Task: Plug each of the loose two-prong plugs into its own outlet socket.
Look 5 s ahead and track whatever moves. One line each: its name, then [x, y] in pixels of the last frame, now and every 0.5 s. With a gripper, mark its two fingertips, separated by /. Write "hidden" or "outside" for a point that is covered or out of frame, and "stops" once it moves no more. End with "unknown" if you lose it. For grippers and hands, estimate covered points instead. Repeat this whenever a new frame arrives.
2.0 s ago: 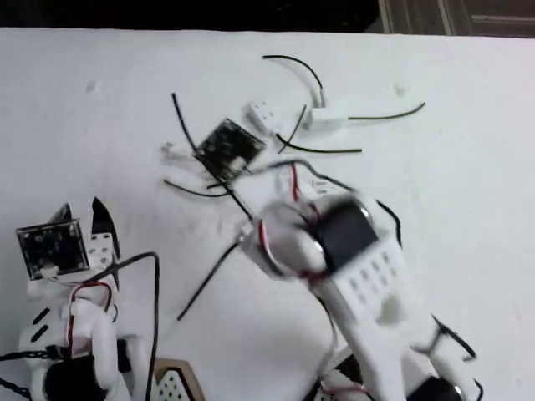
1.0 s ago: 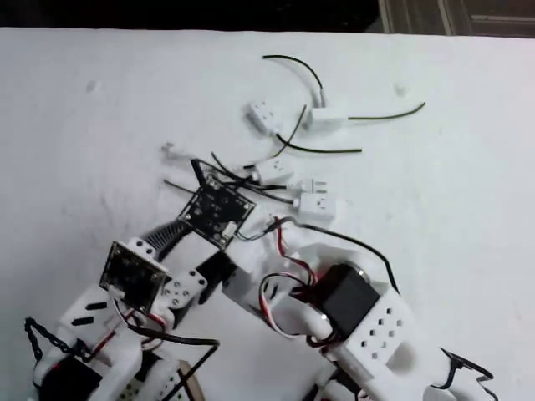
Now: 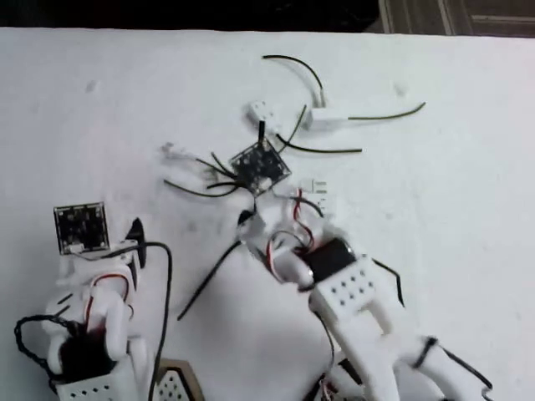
white plug with black cord: [255, 211] [263, 211] [272, 210] [269, 211] [267, 215] [266, 217] [284, 202] [330, 163] [376, 124] [389, 129] [393, 145]
white outlet socket with black cord: [257, 228] [257, 228] [259, 227] [258, 227] [258, 230] [259, 232] [275, 215] [316, 172] [357, 128] [370, 133] [377, 150]
right gripper: [246, 215]/[262, 207] [255, 216]/[272, 209] [263, 215]/[280, 207] [261, 216]/[278, 209] [259, 220]/[276, 212] [258, 221]/[275, 214] [276, 205]/[293, 199] [322, 164]/[339, 163] [368, 123]/[385, 127] [374, 130]/[398, 130] [371, 148]/[401, 143]

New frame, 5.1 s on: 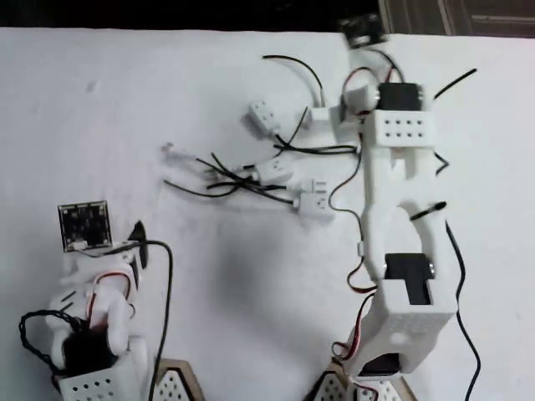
white outlet socket with black cord: [316, 205] [316, 205] [309, 205] [309, 202] [289, 212] [265, 231] [259, 229] [247, 233] [246, 238] [256, 242] [269, 254]
white plug with black cord: [307, 185] hidden hidden hidden hidden hidden [306, 198] stops
white outlet socket with black cord: [273, 171] [273, 171] [273, 169] [279, 153] stops
right gripper: [370, 152]/[402, 145] [315, 196]/[339, 175] [303, 214]/[317, 187] [304, 214]/[313, 189] [285, 224]/[292, 199] [263, 242]/[263, 217] [256, 239]/[247, 214] [241, 241]/[243, 207] [242, 248]/[249, 213] [256, 254]/[259, 225] [267, 264]/[276, 234]

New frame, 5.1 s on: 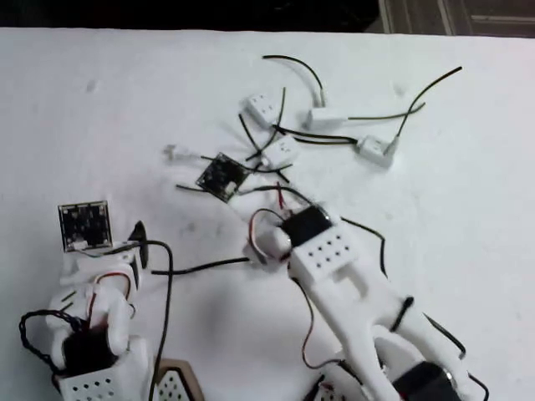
white outlet socket with black cord: [272, 257] [273, 257] [265, 241] [257, 225] [258, 225] [251, 237] [234, 255] [249, 245] [263, 233] stops
right gripper: [269, 267]/[280, 236] [293, 268]/[307, 244] [285, 256]/[301, 234] [278, 245]/[296, 224] [270, 244]/[287, 222] [250, 252]/[259, 227] [240, 266]/[233, 241] [246, 242]/[252, 219] [252, 214]/[273, 192] [269, 206]/[290, 184] [301, 205]/[315, 187]

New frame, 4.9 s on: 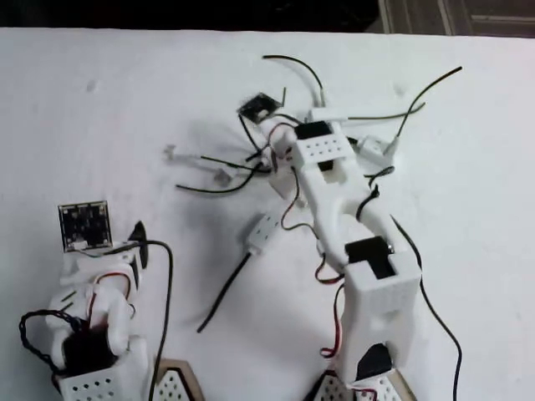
white plug with black cord: [306, 198] [327, 194] [352, 189] [394, 181] [368, 218] [354, 241] [356, 243] [357, 244] [357, 244] [355, 247] [354, 248]
white outlet socket with black cord: [281, 151] [286, 153] [291, 155] stops
right gripper: [296, 206]/[311, 187] [320, 202]/[332, 185] [348, 197]/[358, 181] [388, 188]/[401, 174] [362, 223]/[378, 209] [348, 248]/[366, 233] [351, 256]/[373, 238] [350, 251]/[372, 234] [349, 248]/[370, 237] [350, 253]/[364, 241] [349, 255]/[362, 242]

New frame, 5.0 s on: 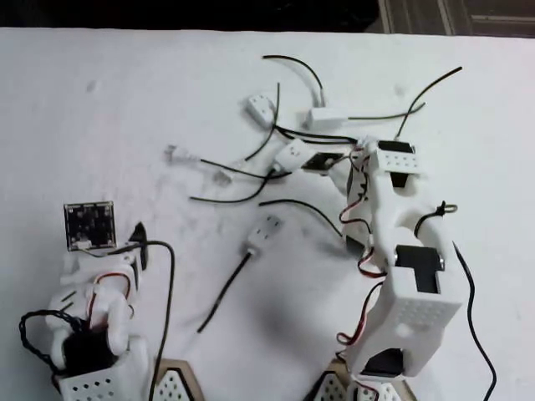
white plug with black cord: [354, 248] [344, 253] [333, 252] [311, 235] [268, 247] [272, 235] [276, 224] [276, 220] [274, 220] stops
left gripper: [107, 225]/[140, 221] [107, 225]/[140, 221] [104, 220]/[140, 216] [106, 198]/[147, 195] [149, 189]/[191, 194] [144, 195]/[185, 199] [138, 200]/[180, 204] [130, 206]/[171, 208] [121, 211]/[161, 210] [111, 217]/[150, 213] [111, 217]/[150, 213]
right gripper: [349, 255]/[362, 242] [338, 259]/[352, 248] [326, 257]/[341, 247] [304, 240]/[318, 229] [261, 253]/[275, 240] [265, 241]/[278, 229] [268, 230]/[281, 218] [268, 226]/[282, 213] [267, 226]/[280, 214] stops

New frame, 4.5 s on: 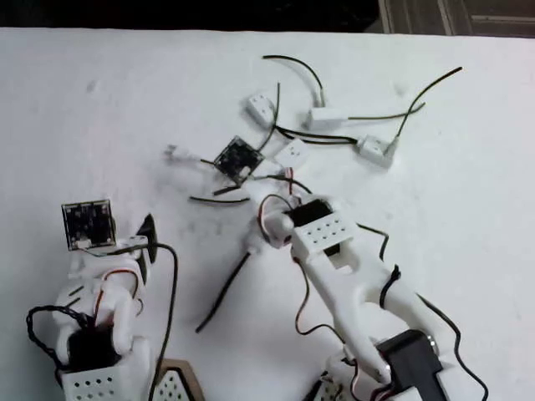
white outlet socket with black cord: [262, 234] [262, 238] [262, 241] [286, 225] [331, 196] [360, 184] hidden hidden hidden hidden [346, 198]
white plug with black cord: [272, 220] [272, 223] [273, 225] [297, 209] [334, 185] hidden hidden hidden hidden hidden [356, 190]
right gripper: [265, 226]/[278, 214] [266, 230]/[279, 217] [266, 231]/[279, 219] [290, 216]/[304, 203] [338, 189]/[352, 176] [365, 180]/[380, 167] [354, 173]/[372, 159] [318, 168]/[340, 151] [282, 162]/[308, 144] [254, 152]/[285, 138] [263, 150]/[295, 144]

